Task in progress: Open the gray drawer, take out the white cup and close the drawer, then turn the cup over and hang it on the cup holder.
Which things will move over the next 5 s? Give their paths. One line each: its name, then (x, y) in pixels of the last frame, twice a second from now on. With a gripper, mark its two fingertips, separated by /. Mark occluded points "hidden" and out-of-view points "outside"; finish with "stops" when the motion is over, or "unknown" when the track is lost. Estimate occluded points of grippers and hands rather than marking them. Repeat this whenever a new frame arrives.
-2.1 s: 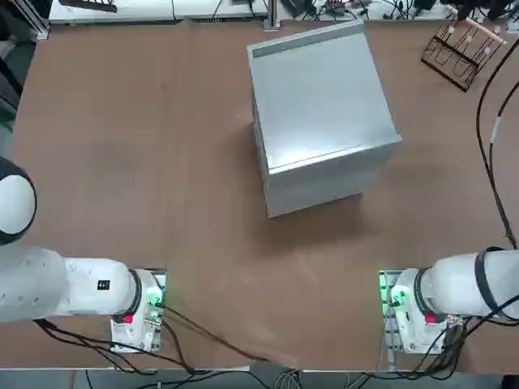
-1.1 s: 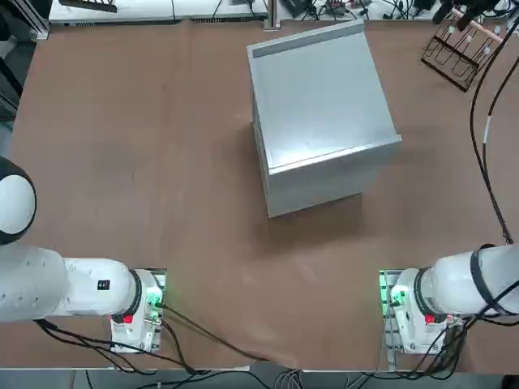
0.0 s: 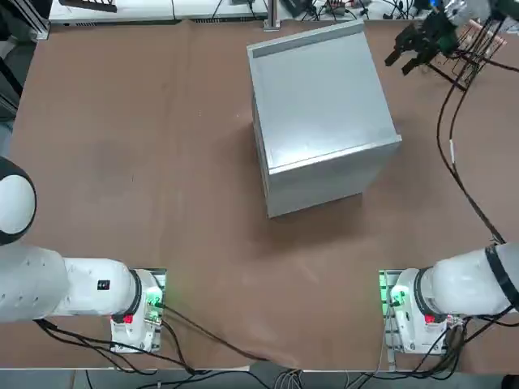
wooden drawer with gray front: hidden hidden hidden hidden (364, 108) (384, 103) (393, 101) (402, 99) stops
white cup with black handle: hidden hidden hidden hidden hidden (387, 106) (396, 105) (405, 103) stops
right black gripper: (387, 63)/(405, 72) (377, 70)/(388, 83) (376, 75)/(387, 92) (379, 79)/(389, 97) (396, 79)/(405, 95) (419, 76)/(429, 91) (438, 63)/(454, 70) (458, 50)/(479, 50) (436, 36)/(460, 38) (399, 50)/(421, 53) (388, 72)/(410, 75)

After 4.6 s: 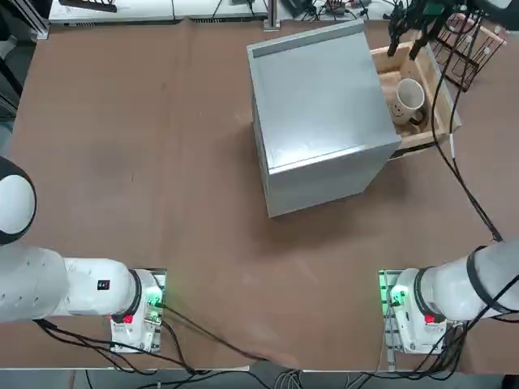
white cup with black handle: (407, 102) (407, 102) (407, 102) (407, 102) (408, 100) (409, 99) (424, 71) (454, 51) (473, 57) (469, 76) (465, 96)
right black gripper: (390, 55)/(412, 58) (388, 78)/(409, 81) (385, 88)/(405, 91) (386, 96)/(404, 100) (390, 96)/(403, 96) (394, 95)/(402, 92) (408, 67)/(417, 62) (437, 45)/(448, 39) (456, 50)/(468, 45) (454, 71)/(464, 67) (452, 92)/(460, 90)

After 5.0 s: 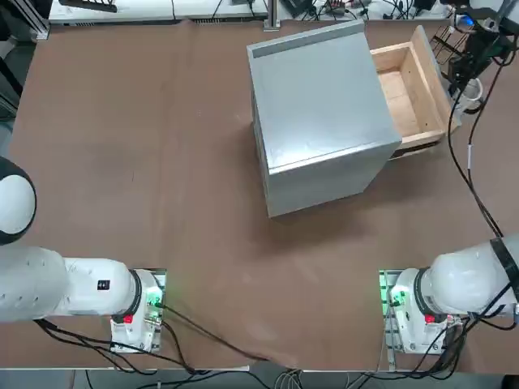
wooden drawer with gray front: (405, 98) (392, 101) (379, 105) (366, 108) hidden hidden hidden hidden hidden hidden hidden
white cup with black handle: (465, 96) (447, 94) (428, 92) (409, 91) (400, 92) (392, 94) (398, 84) (403, 75) (424, 67) (446, 71) (445, 87)
right black gripper: (452, 92)/(460, 90) (434, 89)/(442, 87) (417, 85)/(424, 83) (400, 82)/(405, 80) (391, 83)/(397, 82) (383, 85)/(388, 83) (387, 77)/(394, 74) (392, 69)/(399, 65) (411, 63)/(420, 58) (432, 66)/(441, 62) (431, 83)/(440, 79)

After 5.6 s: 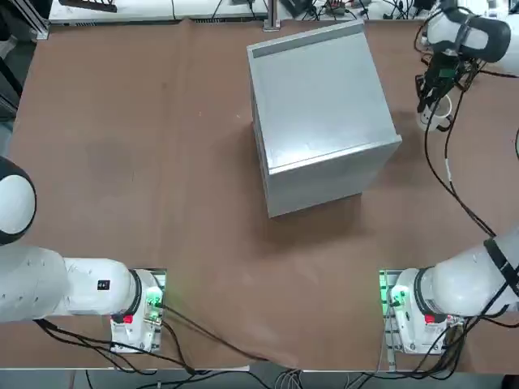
white cup with black handle: (434, 113) (432, 121) (429, 128) (425, 125) (418, 123) (414, 120) stops
right black gripper: (420, 111)/(429, 108) (421, 123)/(429, 118) (420, 133)/(428, 128) (416, 132)/(424, 126) (409, 130)/(418, 123) (405, 124)/(417, 114) (424, 91)/(443, 79) (455, 87)/(468, 81) (474, 104)/(478, 86) (478, 118)/(478, 98) (468, 125)/(469, 103)

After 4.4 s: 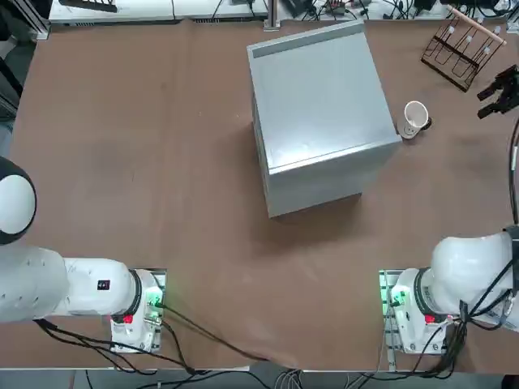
white cup with black handle: (414, 120) (414, 120) (414, 120) (414, 120) (414, 120) (414, 120) (414, 120) (414, 120) (414, 119) (414, 118) (431, 110)
right black gripper: (479, 116)/(479, 97) (474, 123)/(474, 100) (453, 131)/(454, 109) (439, 135)/(442, 113) (434, 135)/(436, 113) (429, 134)/(431, 113) (425, 132)/(427, 113) (423, 130)/(427, 116) (424, 129)/(427, 119) (424, 127)/(427, 122) (441, 118)/(444, 113)

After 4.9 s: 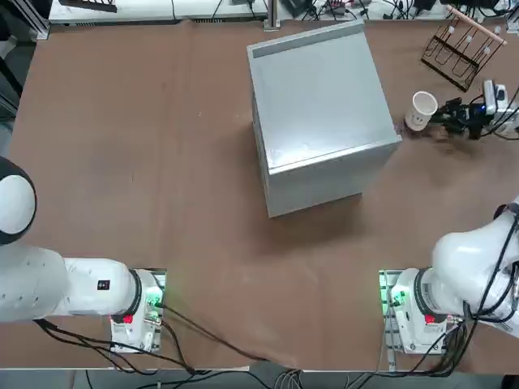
white cup with black handle: (422, 111) (461, 107) (492, 99) (505, 79) (506, 65) hidden hidden (486, 18) (476, 26) (475, 29) (472, 35)
right black gripper: (431, 121)/(434, 116) (474, 109)/(475, 102) (505, 92)/(504, 86) (514, 67)/(511, 62) (509, 41)/(506, 36) (498, 25)/(496, 20) (487, 20)/(484, 14) (475, 18)/(474, 12) (466, 27)/(466, 20) (465, 31)/(465, 23) (464, 36)/(465, 28)

